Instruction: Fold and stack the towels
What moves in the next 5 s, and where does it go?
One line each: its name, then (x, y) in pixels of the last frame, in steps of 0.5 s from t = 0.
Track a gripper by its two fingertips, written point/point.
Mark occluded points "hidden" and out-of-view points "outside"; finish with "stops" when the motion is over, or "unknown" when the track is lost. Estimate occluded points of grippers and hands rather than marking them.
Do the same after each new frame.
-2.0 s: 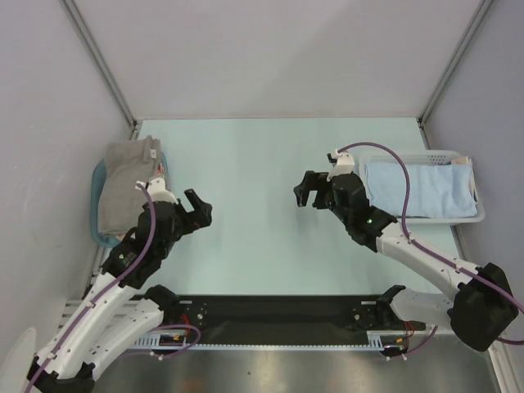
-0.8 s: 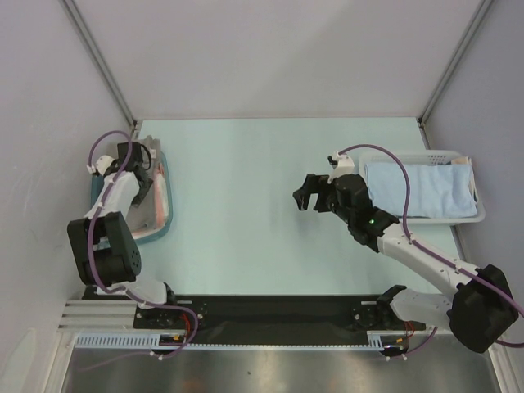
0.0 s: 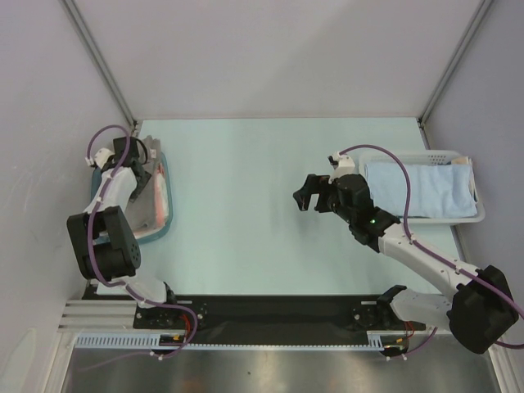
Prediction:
gray towel: (129, 186) (129, 186) (133, 184) (190, 150) (255, 214) (255, 234) (255, 234) (255, 234) (255, 230) (256, 216) (257, 217)
robot's left gripper: (133, 196)/(141, 185) (137, 190)/(137, 190) (118, 153)/(118, 153) (184, 105)/(184, 105) (225, 147)/(226, 147) (222, 158)/(238, 152) (233, 206)/(247, 202) (234, 257)/(248, 251) (228, 244)/(228, 244) (238, 182)/(238, 182) (223, 230)/(236, 225)
robot's right gripper: (295, 194)/(320, 192) (295, 193)/(320, 192) (295, 194)/(319, 192) (298, 196)/(322, 193) (301, 193)/(325, 191) (299, 203)/(324, 202) (303, 204)/(314, 204) (303, 204)/(308, 204) (307, 205)/(307, 205) (309, 201)/(309, 201) (313, 204)/(313, 204)

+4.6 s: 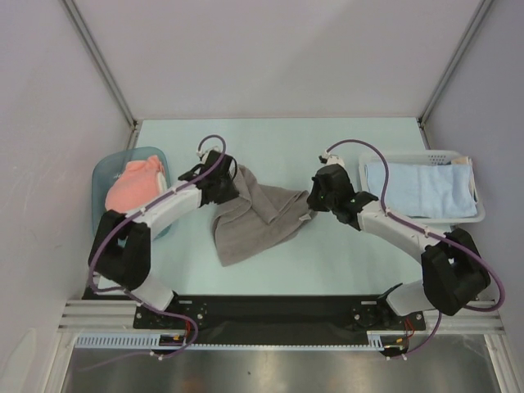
gray towel: (256, 216) (257, 217) (257, 218) (257, 218) (258, 217) (260, 215) (260, 217) (268, 211) (274, 198) (268, 175) (254, 158)
robot's left gripper: (231, 197)/(236, 195) (220, 244)/(231, 239) (223, 259)/(232, 255) (223, 262)/(232, 257) (229, 259)/(229, 259) (233, 248)/(233, 247) (232, 258)/(232, 258) (226, 185)/(226, 185) (209, 142)/(209, 142) (178, 106)/(178, 106) (136, 73)/(136, 73)
robot's right gripper: (309, 200)/(309, 200) (313, 201)/(313, 201) (314, 201)/(314, 201) (314, 201)/(314, 201) (314, 201)/(314, 201) (315, 200)/(315, 200) (315, 199)/(315, 199) (314, 170)/(314, 170) (323, 133)/(323, 133) (336, 103)/(336, 103) (375, 74)/(375, 74)

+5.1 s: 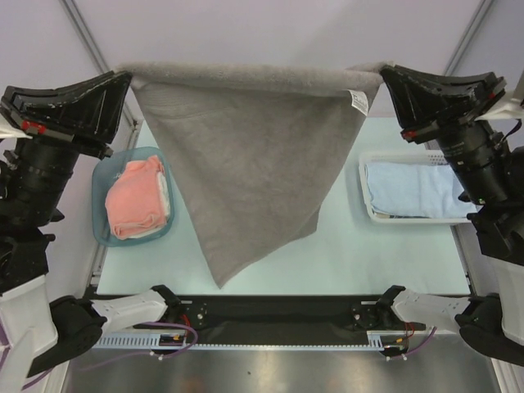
gray towel: (250, 153) (264, 165) (274, 161) (274, 164) (274, 169) (274, 172) (273, 175) (273, 177) (273, 179) stops
robot's left gripper: (130, 67)/(130, 67) (190, 20)/(190, 20) (232, 70)/(232, 70) (230, 80)/(230, 80) (229, 123)/(229, 123) (228, 156)/(228, 156) (225, 153)/(225, 153) (224, 164)/(224, 164) (224, 169)/(224, 169) (224, 179)/(224, 179) (223, 184)/(223, 184)
robot's right gripper: (382, 62)/(382, 62) (323, 38)/(323, 38) (325, 70)/(325, 70) (322, 80)/(322, 80) (326, 118)/(326, 118) (324, 167)/(324, 167) (323, 163)/(323, 163) (321, 175)/(321, 175) (322, 180)/(322, 180) (322, 185)/(322, 185) (322, 189)/(322, 189)

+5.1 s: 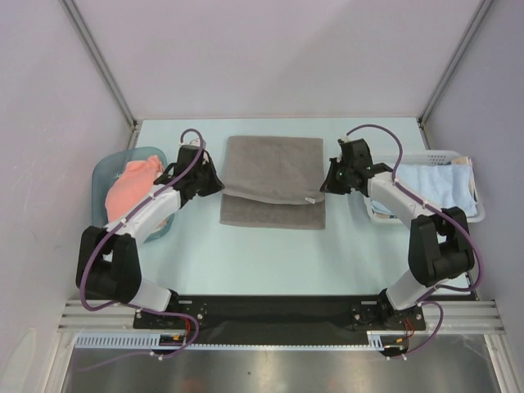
robot's left gripper: (223, 186)/(223, 186) (221, 192)/(221, 192) (220, 198)/(220, 198) (219, 211)/(226, 208) (220, 213)/(226, 210) (220, 214)/(226, 211) (220, 215)/(226, 213) (220, 215)/(226, 213) (220, 215)/(225, 213) (220, 170)/(231, 166) (221, 142)/(234, 137)
robot's right gripper: (322, 190)/(322, 190) (320, 194)/(320, 194) (322, 201)/(322, 201) (316, 204)/(332, 207) (322, 214)/(331, 215) (318, 216)/(326, 217) (317, 216)/(324, 217) (322, 218)/(322, 218) (322, 222)/(322, 222) (322, 203)/(334, 205) (320, 148)/(329, 151)

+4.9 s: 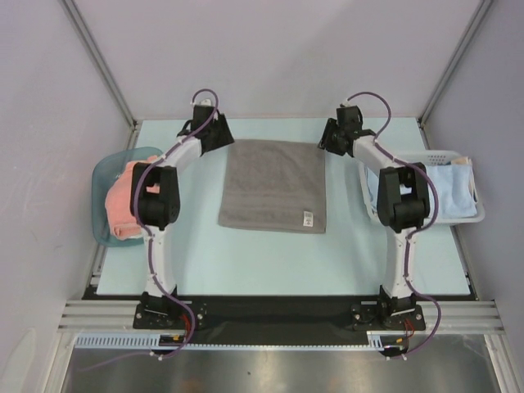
robot's left gripper: (220, 145)/(233, 140) (227, 146)/(240, 141) (230, 145)/(241, 140) (232, 144)/(238, 142) (236, 142)/(236, 142) (234, 134)/(234, 134) (235, 131)/(235, 131) (232, 139)/(232, 139) (228, 159)/(228, 159) (226, 169)/(226, 169) (226, 181)/(226, 181)
robot's right gripper: (320, 146)/(329, 149) (320, 148)/(329, 152) (320, 146)/(327, 149) (322, 146)/(324, 147) (323, 145)/(323, 145) (323, 138)/(323, 138) (324, 132)/(324, 132) (327, 142)/(327, 142) (328, 159)/(328, 159) (329, 175)/(329, 175) (329, 183)/(329, 183)

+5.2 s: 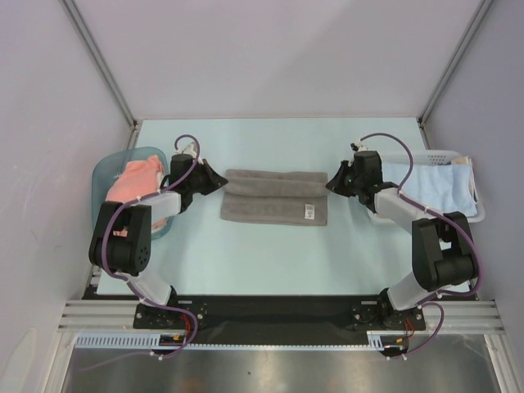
robot's left gripper: (226, 181)/(226, 181) (226, 184)/(226, 184) (226, 187)/(226, 187) (225, 196)/(226, 195) (222, 182)/(226, 180) (246, 188)/(249, 187) (246, 207)/(249, 206) (245, 209)/(247, 209) (244, 208)/(247, 208) (249, 203)/(251, 203) (244, 191)/(246, 191)
robot's right gripper: (329, 185)/(329, 185) (329, 190)/(329, 190) (329, 192)/(329, 192) (326, 201)/(330, 202) (326, 186)/(336, 189) (306, 189)/(316, 190) (310, 217)/(320, 218) (317, 210)/(329, 211) (318, 197)/(335, 201) (317, 201)/(322, 202) (322, 203)/(322, 203)

